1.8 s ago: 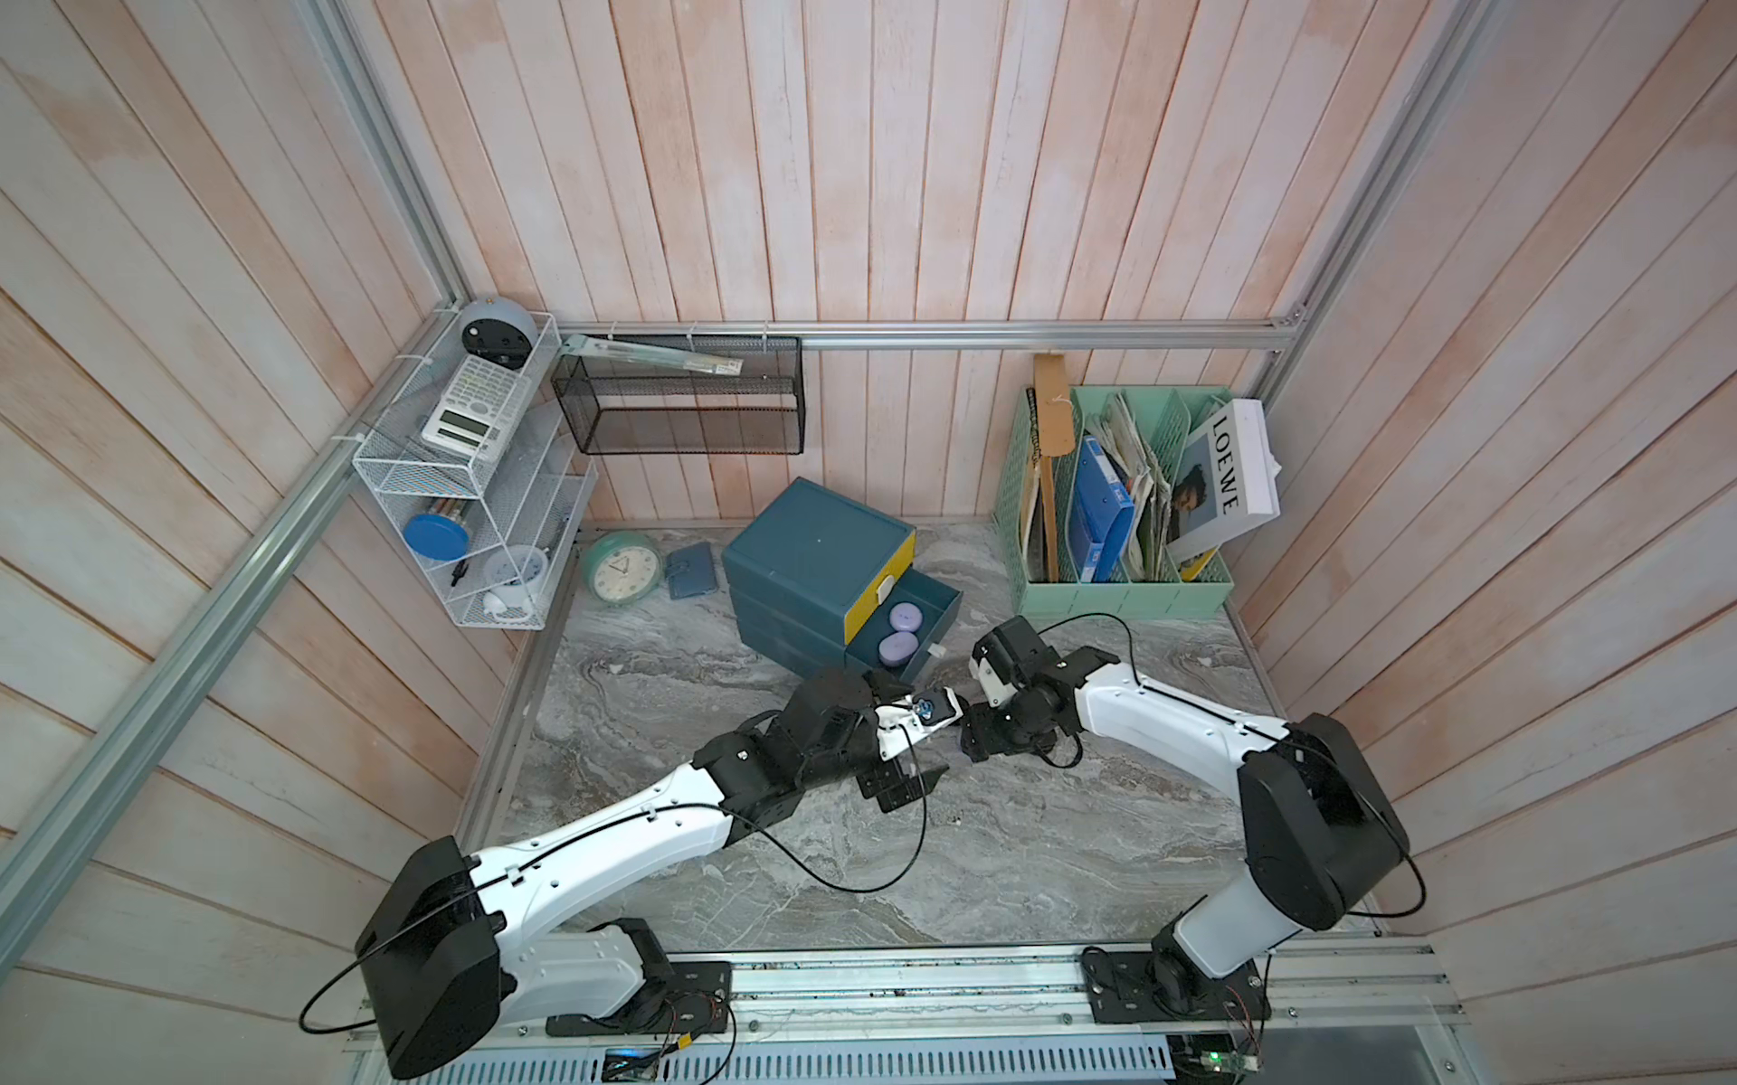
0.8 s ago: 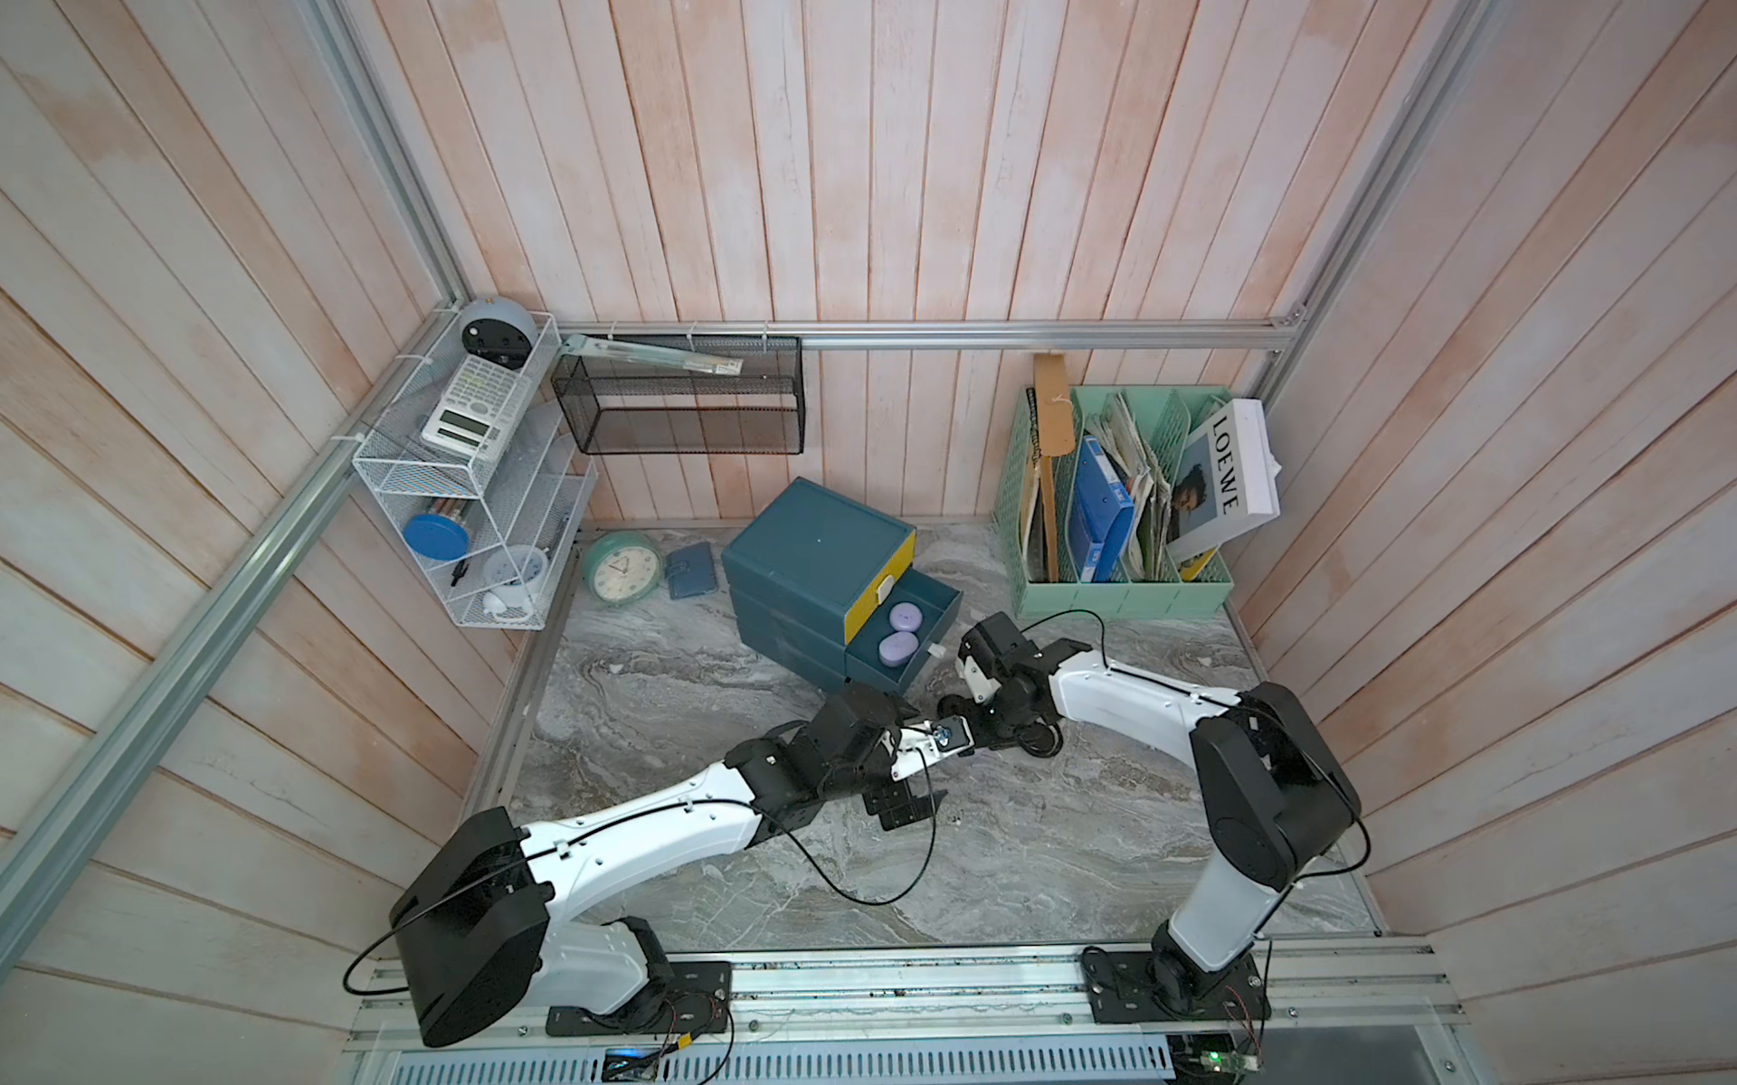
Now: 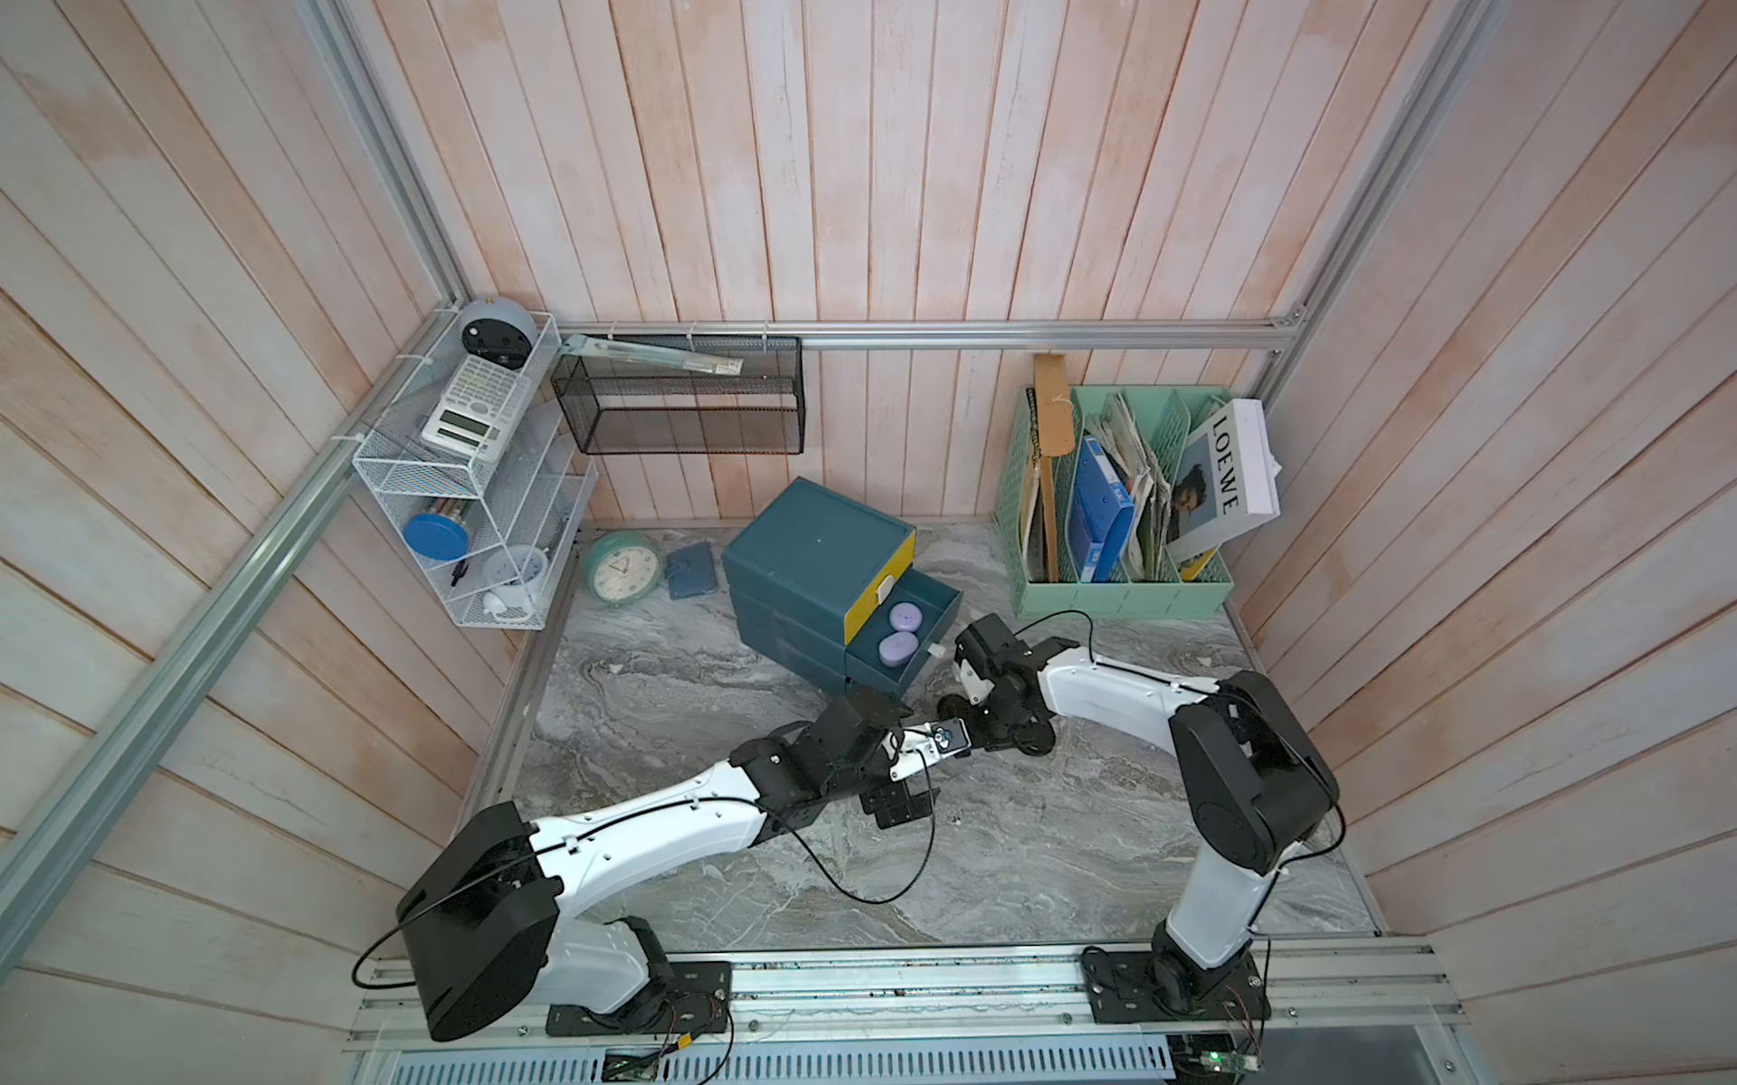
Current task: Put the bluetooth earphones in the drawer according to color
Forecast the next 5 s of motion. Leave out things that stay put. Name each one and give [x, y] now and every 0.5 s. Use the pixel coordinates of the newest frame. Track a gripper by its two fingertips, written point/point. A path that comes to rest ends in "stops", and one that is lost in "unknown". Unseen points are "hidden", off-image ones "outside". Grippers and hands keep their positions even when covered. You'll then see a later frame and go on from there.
robot's left gripper: [911, 716]/[935, 791] [908, 716]/[932, 790] [907, 716]/[931, 791] [905, 706]/[931, 780] [881, 664]/[921, 732] [857, 628]/[908, 691] [832, 611]/[888, 668] [812, 603]/[872, 654] stops
robot's right gripper: [949, 749]/[990, 742] [953, 748]/[989, 742] [957, 746]/[989, 741] [965, 720]/[998, 715] [974, 699]/[1008, 694] [964, 659]/[998, 655] [944, 624]/[977, 620] [912, 603]/[942, 599] [892, 610]/[920, 606] stops

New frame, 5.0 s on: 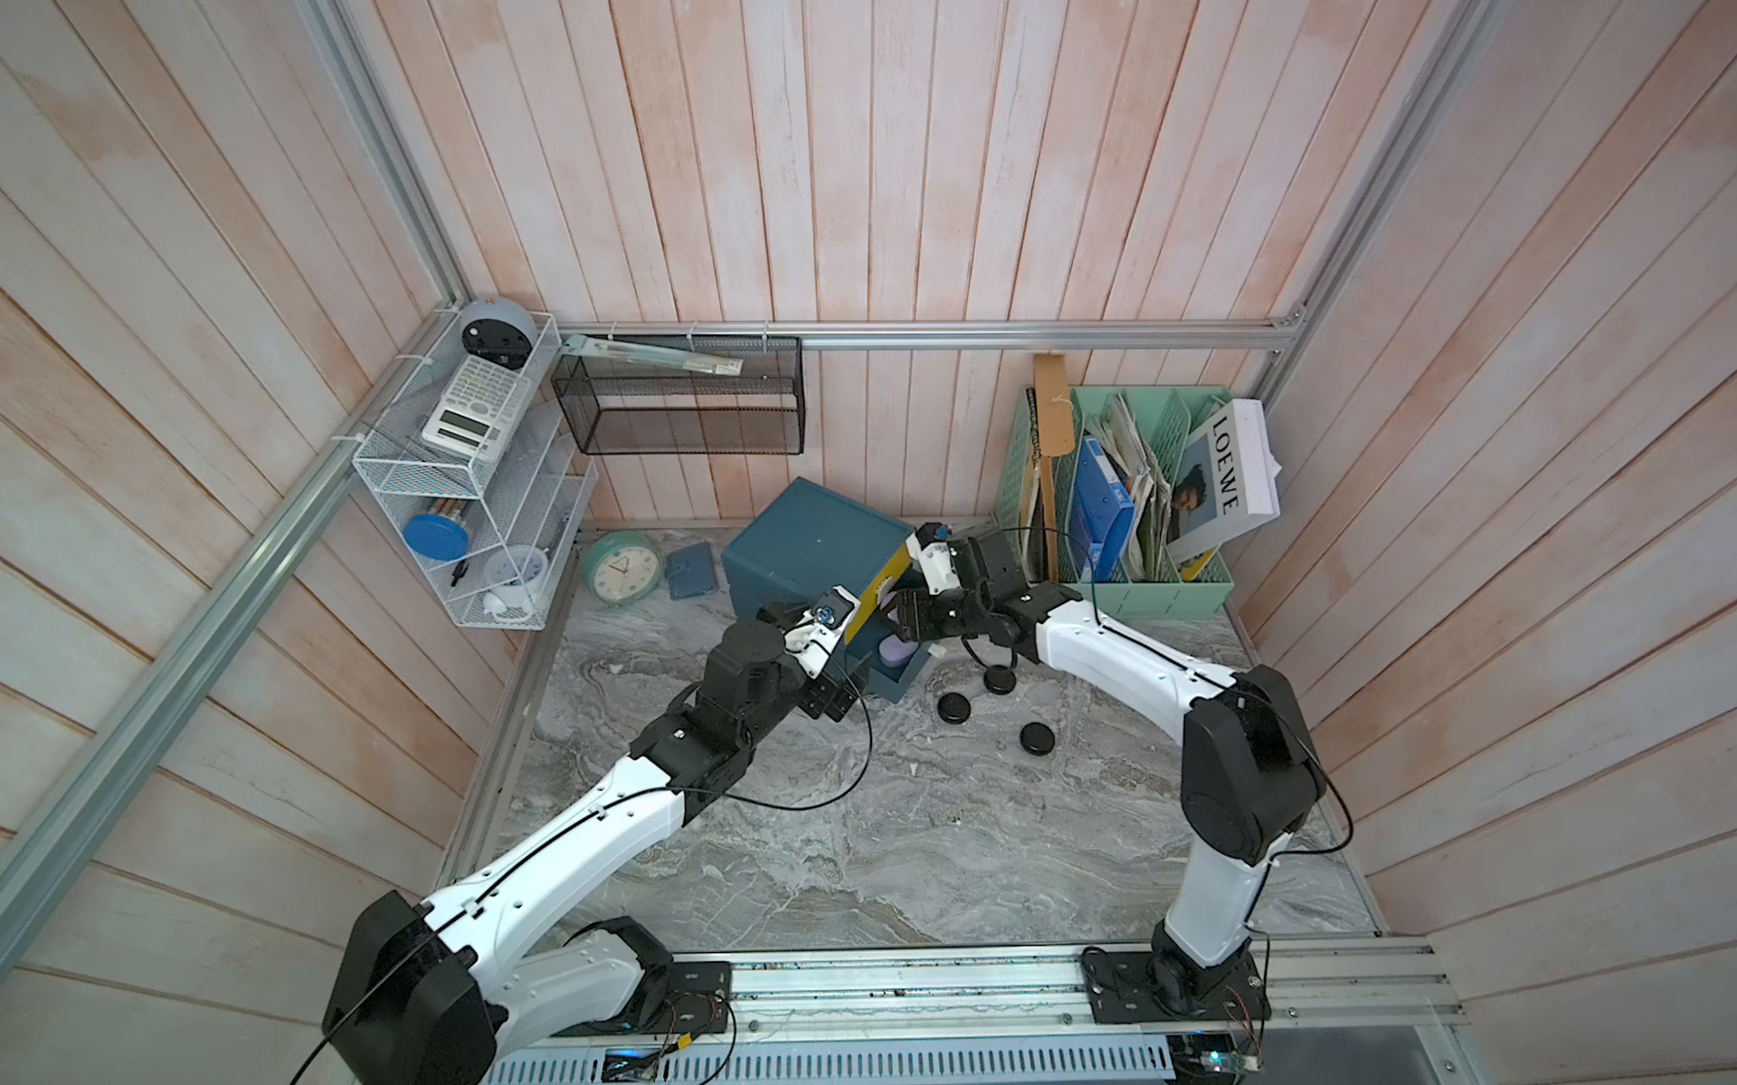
teal drawer: [893, 629] [893, 629] [893, 629] [893, 629] [893, 629] [893, 629] [893, 629] [893, 629] [886, 626] [862, 617] [849, 611]
robot's left gripper: [808, 607]/[868, 656] [807, 606]/[867, 655] [780, 576]/[848, 615] [803, 538]/[850, 561] [828, 562]/[830, 563] [832, 581]/[833, 582] [831, 578]/[832, 578] [834, 581]/[835, 581] stops
robot's right gripper: [881, 615]/[910, 612] [878, 614]/[911, 611] [887, 605]/[920, 600] [926, 631]/[960, 627] [938, 643]/[968, 640] [944, 663]/[973, 661] [939, 665]/[965, 666] [936, 665]/[938, 665] [916, 654]/[918, 654] [895, 635]/[896, 635] [885, 623]/[886, 623]

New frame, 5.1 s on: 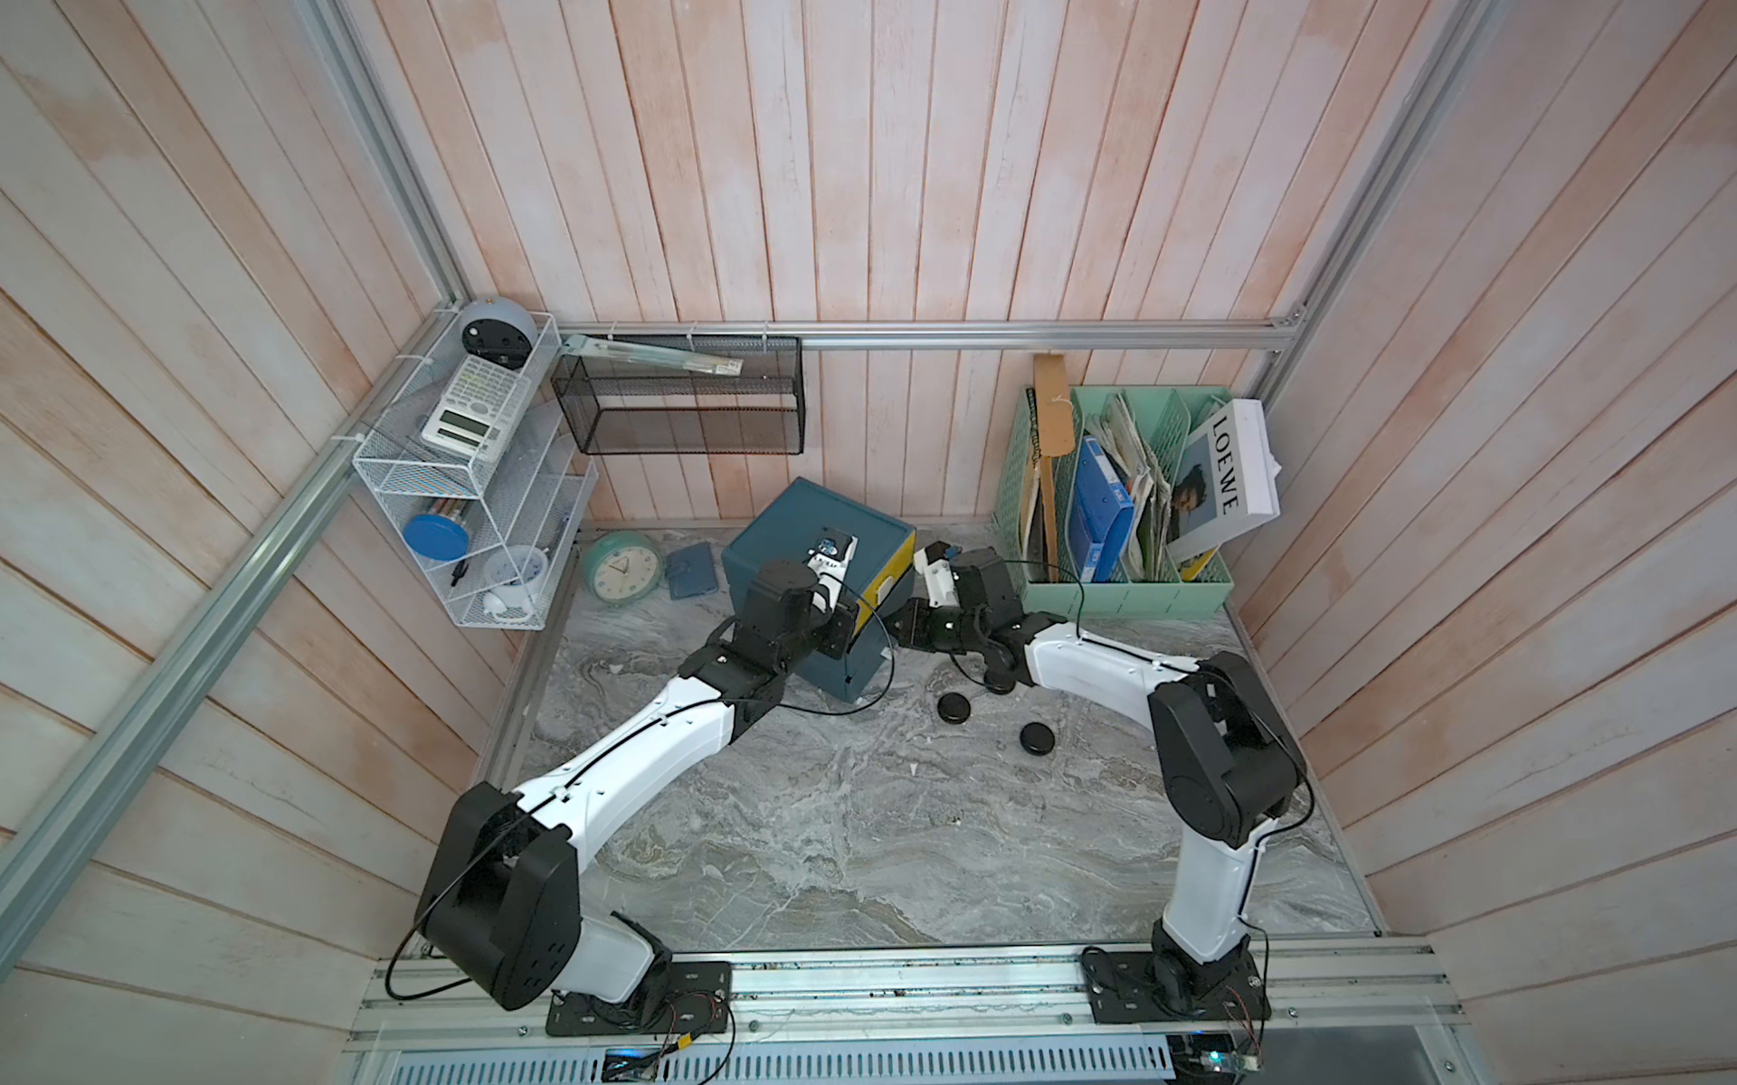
teal drawer: [852, 643] [852, 643] [852, 643] [852, 643] [852, 643] [852, 643] [854, 644] [857, 645] [870, 651] [888, 657] [893, 659]
robot's right gripper: [883, 623]/[884, 624] [879, 620]/[881, 621] [882, 621]/[882, 622] [901, 642]/[907, 645] [895, 648]/[910, 656] [891, 656]/[905, 665] [886, 646]/[895, 654] [887, 649]/[888, 650] [909, 660]/[911, 662] [924, 672]/[926, 674] [931, 677]/[933, 678]

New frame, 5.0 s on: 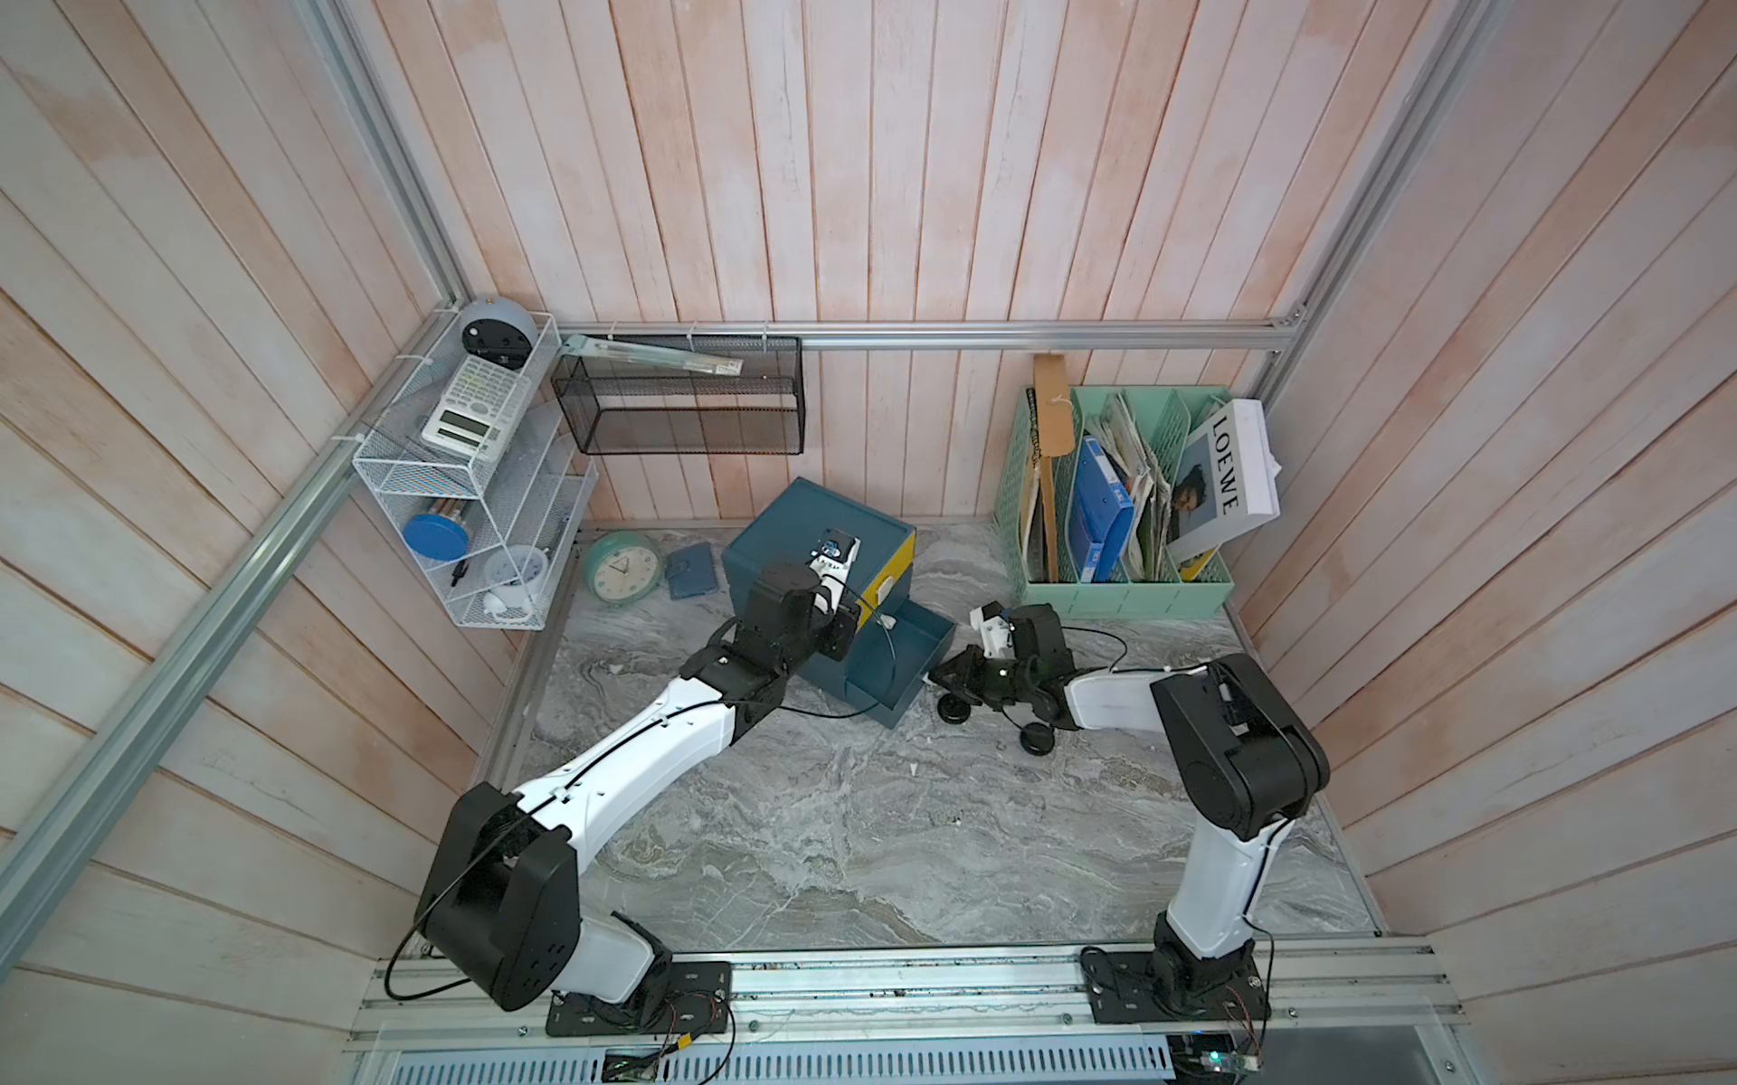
black round earphone case: hidden hidden hidden hidden [999, 678] [999, 678] [999, 678] [999, 678] [999, 678] [979, 661] [954, 639]
robot's left gripper: [844, 590]/[845, 591] [845, 590]/[845, 591] [839, 590]/[842, 591] [862, 594]/[908, 636] [904, 642]/[946, 708] [922, 669]/[958, 739] [928, 687]/[960, 759] [925, 686]/[957, 758] [923, 688]/[954, 759] [917, 675]/[950, 748] [888, 628]/[932, 697]
robot's right gripper: [931, 677]/[932, 678] [932, 678]/[934, 679] [937, 680]/[950, 687] [959, 671]/[987, 676] [979, 667]/[1020, 668] [984, 686]/[1026, 686] [980, 679]/[1018, 680] [979, 681]/[1014, 681] [981, 681]/[1014, 680] [985, 657]/[1018, 657] [944, 638]/[977, 635]

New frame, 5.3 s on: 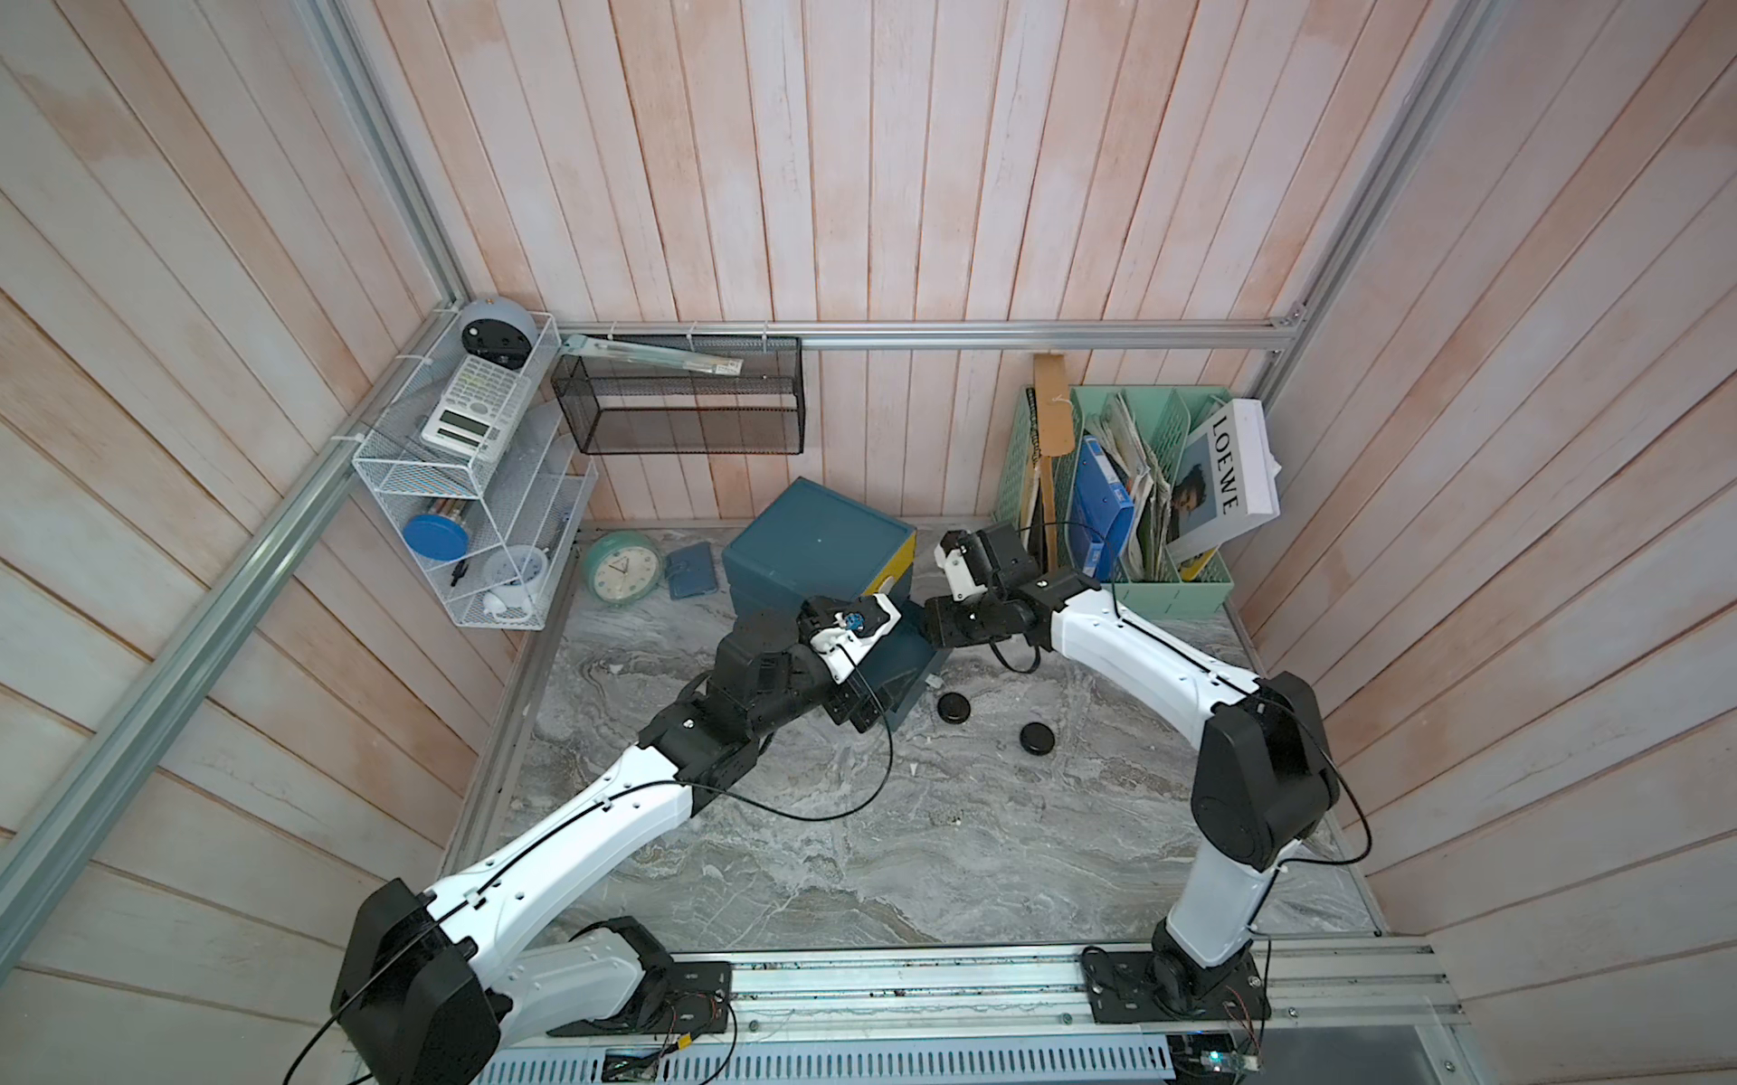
black round earphone case: [939, 627] [909, 635] [907, 646] [909, 663] hidden [912, 670] stops
robot's left gripper: [864, 608]/[913, 673] [851, 602]/[902, 663] [850, 601]/[902, 662] [853, 604]/[904, 664] [888, 626]/[934, 693] [931, 671]/[968, 743] [939, 690]/[973, 764] [942, 704]/[972, 779] [944, 706]/[973, 781] [941, 705]/[971, 780] [931, 694]/[962, 767]
robot's right gripper: [920, 629]/[952, 625] [898, 640]/[928, 637] [885, 646]/[918, 643] [884, 644]/[918, 641] [932, 638]/[969, 635] [997, 672]/[1037, 672] [1020, 723]/[1063, 723] [1020, 738]/[1061, 738] [1020, 744]/[1060, 744] [1021, 743]/[1057, 743] [1013, 718]/[1049, 717]

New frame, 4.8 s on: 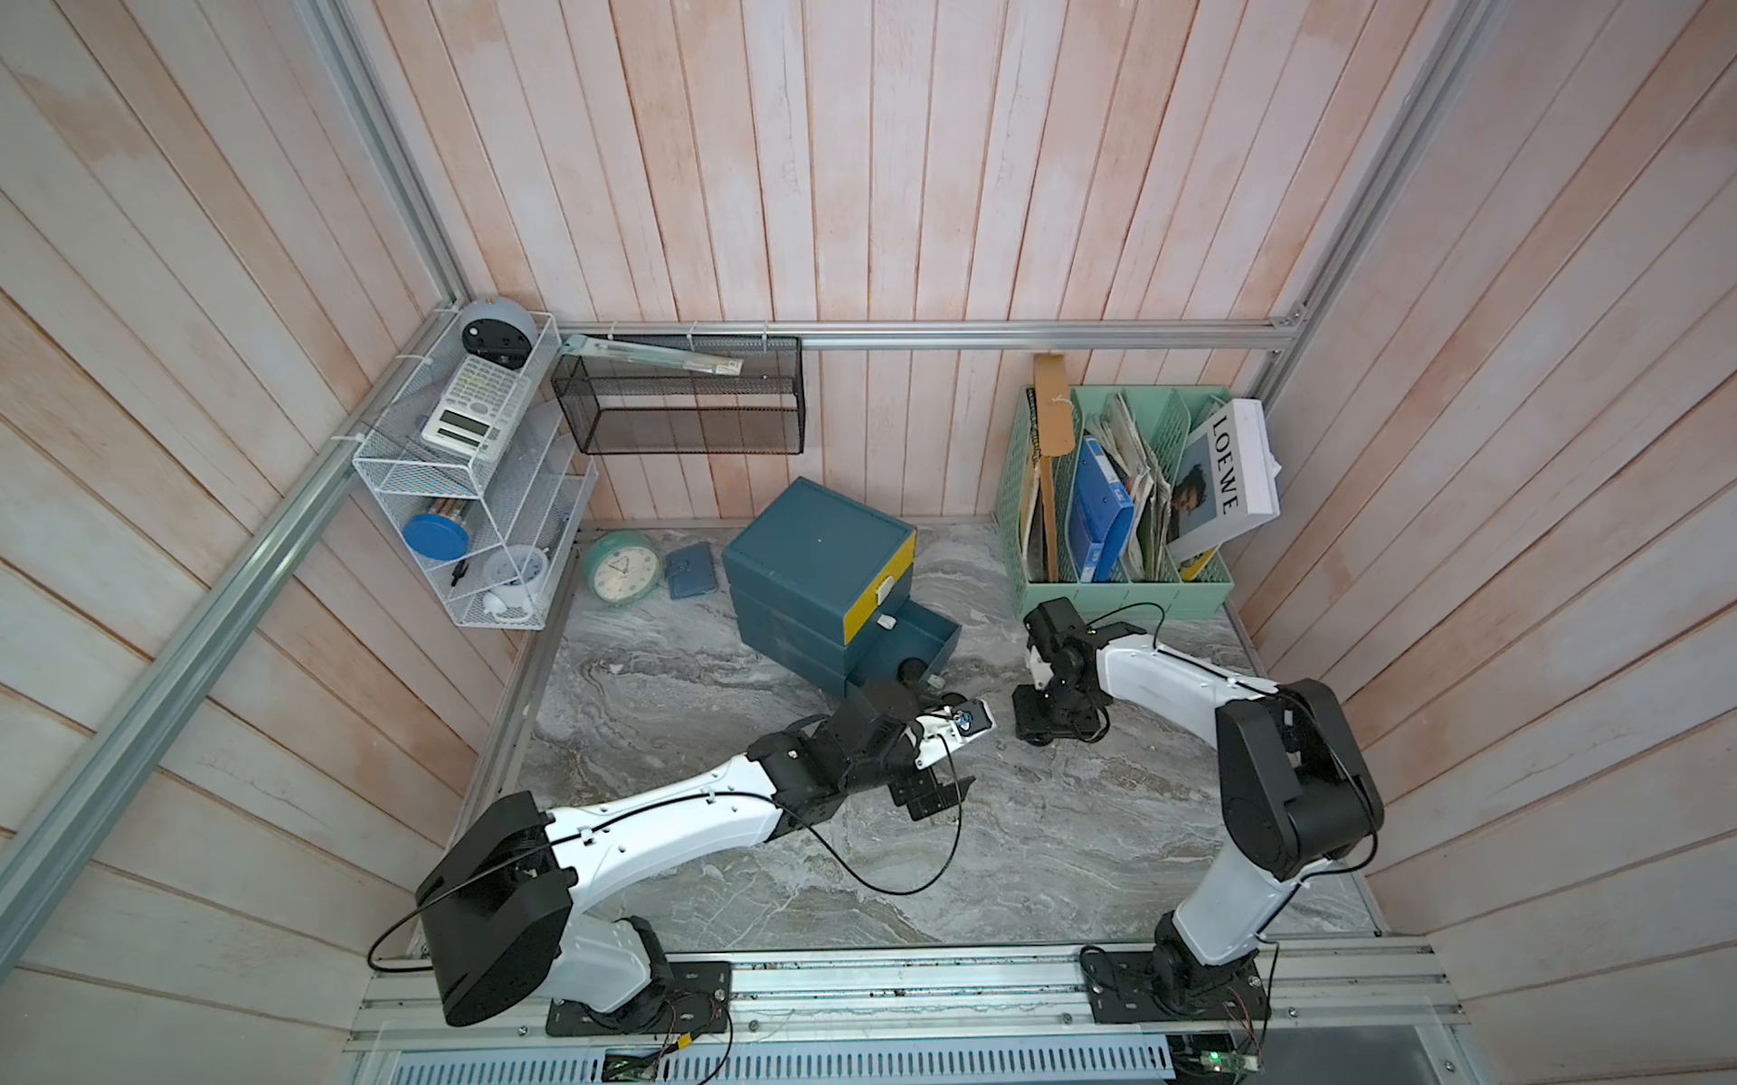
black round earphone case: [1034, 730] [1004, 684] [953, 646] hidden hidden hidden hidden [890, 624] stops
robot's left gripper: [940, 704]/[970, 779] [905, 663]/[943, 732] [870, 634]/[914, 696] [852, 626]/[898, 684] [855, 628]/[902, 687] [861, 623]/[907, 683] [863, 633]/[907, 693] [882, 656]/[918, 724] [885, 673]/[917, 743] [890, 692]/[917, 763] [890, 694]/[916, 766]
robot's right gripper: [1020, 734]/[1055, 734] [991, 685]/[1026, 684] [931, 650]/[964, 647] [914, 640]/[945, 639] [903, 641]/[934, 640] [897, 639]/[931, 637] [906, 646]/[942, 643] [931, 672]/[968, 667] [941, 699]/[978, 694] stops

